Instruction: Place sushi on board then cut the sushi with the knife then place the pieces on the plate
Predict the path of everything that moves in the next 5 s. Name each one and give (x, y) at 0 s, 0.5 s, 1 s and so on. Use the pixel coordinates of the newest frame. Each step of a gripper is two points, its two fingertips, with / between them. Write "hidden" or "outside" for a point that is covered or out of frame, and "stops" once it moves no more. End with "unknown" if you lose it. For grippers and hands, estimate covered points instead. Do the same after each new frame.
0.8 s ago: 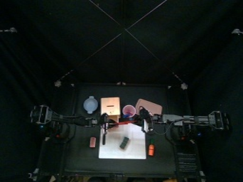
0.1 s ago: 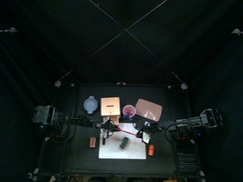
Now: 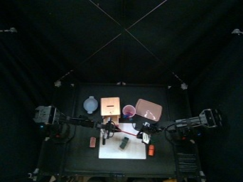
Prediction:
red knife: (129, 133) (130, 133) (127, 137) (128, 140) (129, 142) (129, 142) (128, 143) stops
left gripper: (121, 130)/(121, 131) (122, 130)/(121, 132) (120, 133)/(120, 135) (121, 136)/(120, 137) (122, 137)/(121, 139) (121, 138)/(121, 139) (121, 139)/(120, 140) (120, 140)/(120, 142) stops
right gripper: (137, 135)/(136, 137) (139, 134)/(138, 136) (133, 138)/(132, 140) (133, 141)/(132, 143) (135, 143)/(134, 145) (135, 144)/(134, 145) (134, 144)/(133, 146) stops

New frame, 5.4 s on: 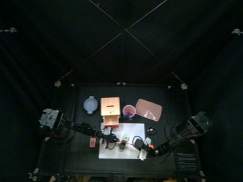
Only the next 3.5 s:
red knife: (128, 144) (128, 144) (127, 145) (127, 145) (126, 145) (125, 148) (125, 147) (127, 145)
left gripper: (120, 140)/(120, 141) (120, 141)/(119, 142) (119, 141)/(119, 143) (119, 141)/(118, 143) (118, 142)/(118, 144) (118, 145)/(117, 146) (118, 144)/(118, 145) (118, 141)/(118, 143)
right gripper: (134, 144)/(133, 146) (133, 145)/(132, 147) (132, 146)/(131, 147) (132, 146)/(131, 147) (132, 146)/(131, 148) (130, 149)/(130, 150) (131, 148)/(130, 149) (133, 146)/(132, 148)

